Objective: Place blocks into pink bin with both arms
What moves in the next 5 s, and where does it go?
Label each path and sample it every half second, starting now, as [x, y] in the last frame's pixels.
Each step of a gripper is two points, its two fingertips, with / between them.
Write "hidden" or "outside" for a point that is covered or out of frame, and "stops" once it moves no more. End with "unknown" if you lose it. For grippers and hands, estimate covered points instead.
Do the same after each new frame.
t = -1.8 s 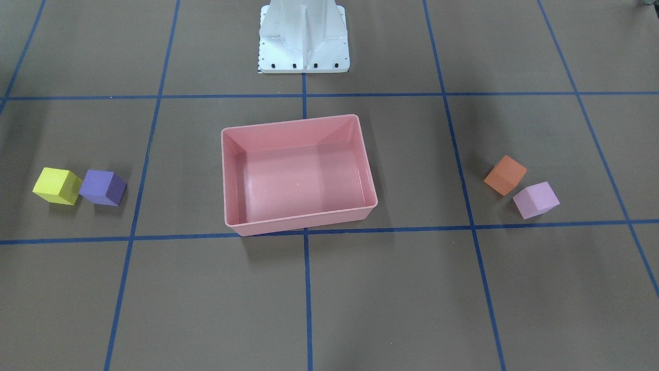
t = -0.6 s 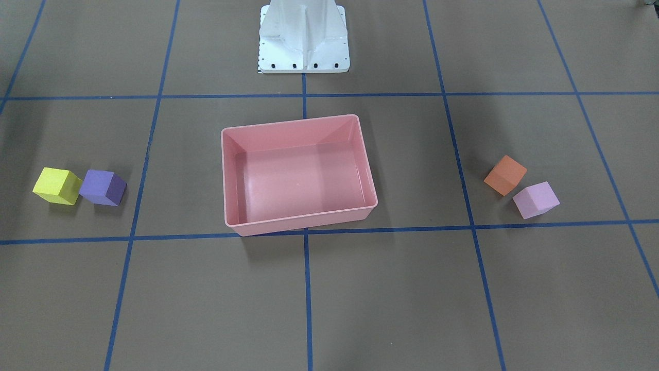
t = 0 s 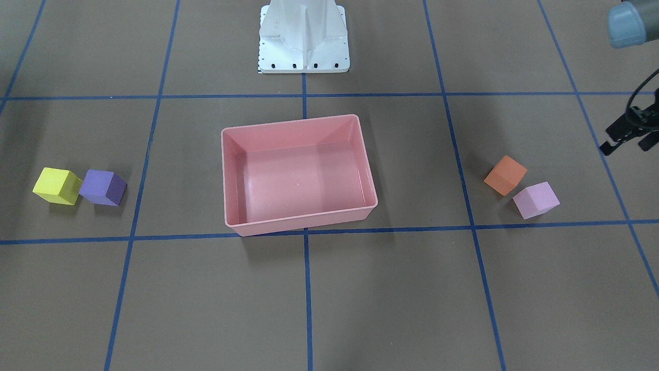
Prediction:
orange block: [506, 175] [506, 175] [506, 175] [506, 175] [506, 175] [504, 170] [501, 164] [496, 157] [486, 151] [448, 152] [408, 153]
robot's left gripper: [636, 149]/[601, 153] [548, 153]/[521, 167] [528, 159]/[503, 176] [523, 162]/[498, 178] [520, 164]/[495, 181] [517, 167]/[493, 183] [510, 161]/[493, 171] [512, 142]/[493, 150] [497, 145]/[478, 152] [464, 145]/[445, 154] [404, 145]/[385, 155]
robot's right gripper: outside outside outside outside outside outside outside outside outside outside [38, 174]/outside

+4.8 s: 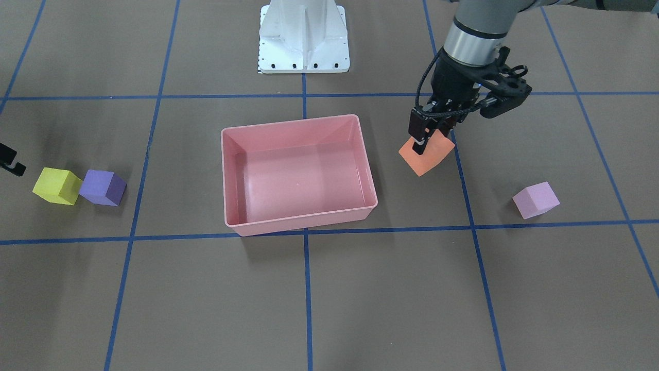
orange block: [426, 153] [384, 155] [342, 157] [319, 158] [319, 159] [317, 169] [313, 180] [310, 191] [293, 173] stops
yellow block: [58, 187] [58, 187] [58, 187] [58, 187] [58, 187] [53, 188] [48, 190] [42, 192] [33, 183] [108, 173] [191, 164]
robot's left gripper: [435, 144]/[416, 153] [370, 144]/[351, 154] [334, 146]/[314, 156] [329, 150]/[309, 161] [330, 151]/[310, 162] [328, 152]/[308, 163] [326, 152]/[307, 163] [328, 149]/[298, 163] [353, 137]/[316, 148] [459, 141]/[419, 144] [558, 157]/[515, 159]
robot's right gripper: [24, 172]/outside [51, 175]/[13, 175] [65, 179]/[26, 178] [68, 180]/[30, 180] [74, 180]/[37, 180] [75, 183]/[37, 183] [68, 189]/[42, 189] [55, 194]/[31, 193] [41, 185]/[21, 187] [118, 168]/[98, 171] [212, 165]/[186, 168]

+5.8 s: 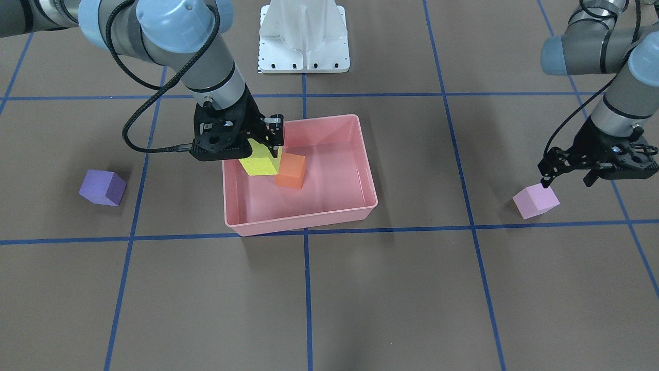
yellow block: [261, 157] [261, 158] [262, 160] [262, 169] [262, 207] [265, 207] stops
light pink block: [536, 200] [536, 200] [536, 200] [536, 200] [536, 199] [536, 192] [536, 184] [450, 166] [379, 154] [355, 154] [331, 154]
robot's left gripper: [584, 185]/[544, 185] [585, 198]/[548, 202] [569, 201]/[535, 206] [560, 200]/[526, 206] [553, 201]/[525, 206] [550, 200]/[529, 204] [556, 186]/[534, 192] [489, 168]/[470, 177] [367, 146]/[348, 154] [344, 151]/[325, 159] [344, 151]/[324, 159]
robot's right gripper: [273, 156]/[247, 158] [276, 159]/[250, 161] [276, 159]/[250, 161] [275, 160]/[250, 161] [285, 155]/[243, 158] [277, 155]/[233, 160] [195, 174]/[147, 181] [101, 180]/[54, 185] [76, 185]/[32, 185] [98, 182]/[56, 182] [112, 180]/[71, 180]

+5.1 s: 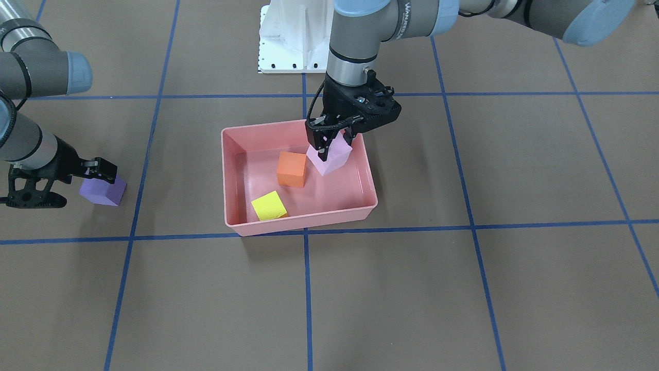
light pink block: [328, 154] [323, 190] stops
purple block: [103, 188] [103, 188] [96, 189] [89, 190] [81, 191] [151, 172] [242, 146] [279, 143] [304, 146] [328, 157] [342, 163]
robot's left gripper: [344, 151]/[324, 159] [352, 146]/[317, 158] [353, 146]/[318, 159] [353, 146]/[318, 158] [388, 143]/[350, 151] [469, 145]/[429, 151] [511, 147]/[470, 152] [523, 145]/[481, 150] [526, 146]/[484, 152] [551, 145]/[509, 151] [638, 153]/[590, 153]
robot's right gripper: [112, 180]/[72, 180] [116, 180]/[76, 180] [120, 182]/[82, 182] [101, 190]/[74, 189] [87, 185]/[59, 186] [155, 165]/[128, 165] [261, 138]/[234, 138] [303, 138]/[278, 139] [316, 134]/[284, 136] [297, 137]/[257, 138] [128, 170]/[77, 175]

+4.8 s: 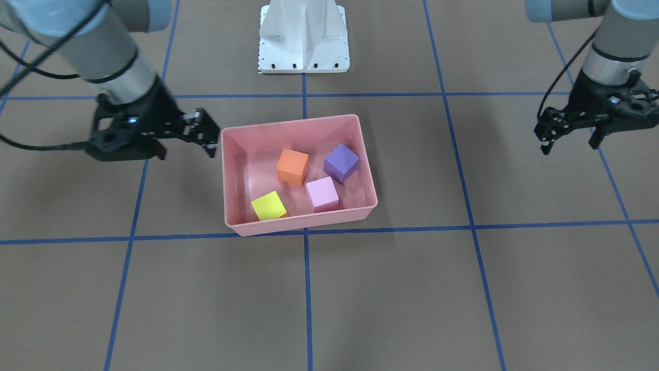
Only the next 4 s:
robot's left gripper: [588, 148]/[544, 153] outside outside outside stops
robot's right gripper: [216, 155]/[171, 157] [20, 175]/outside outside outside outside outside stops

